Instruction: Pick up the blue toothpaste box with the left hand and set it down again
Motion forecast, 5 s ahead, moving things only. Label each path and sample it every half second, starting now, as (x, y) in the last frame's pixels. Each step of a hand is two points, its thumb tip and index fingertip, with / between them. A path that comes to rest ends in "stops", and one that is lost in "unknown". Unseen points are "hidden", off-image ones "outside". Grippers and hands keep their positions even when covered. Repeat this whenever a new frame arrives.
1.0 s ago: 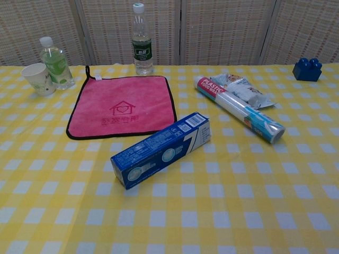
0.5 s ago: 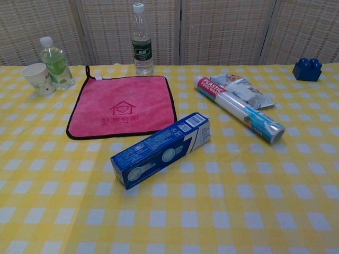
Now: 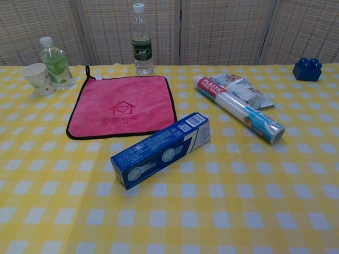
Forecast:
blue toothpaste box: (161, 150) (161, 150) (161, 150) (161, 150) (161, 150) (159, 146) (152, 137) (153, 137) (153, 136) (152, 136) (150, 131)
left robot hand: outside outside (84, 146)/(133, 84) (114, 159)/(163, 101) (149, 174)/(193, 123) (140, 166)/(174, 121) (117, 152)/(144, 114) (118, 162)/(149, 120) (115, 162)/(143, 121) (114, 160)/(133, 126) (110, 151)/(127, 122)

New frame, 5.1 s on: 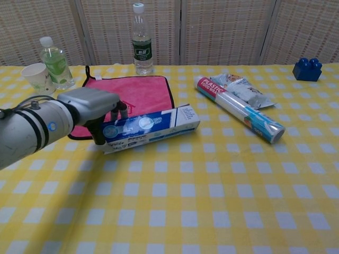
blue toothpaste box: (149, 130) (123, 86) (89, 76) (71, 85) (61, 87) (43, 72) (19, 71) (11, 79) (49, 62) (97, 110) (109, 153)
white toothpaste tube: hidden hidden hidden hidden (91, 105) (90, 103) (86, 106) (82, 113) (82, 113) hidden (82, 113)
left robot hand: (110, 148)/(126, 120) (82, 109)/(99, 75) (43, 91)/(69, 58) (24, 89)/(60, 62) (17, 83)/(55, 57) (11, 66)/(46, 36) outside outside (7, 60)/(42, 15) (48, 106)/(89, 64) (43, 128)/(90, 83)

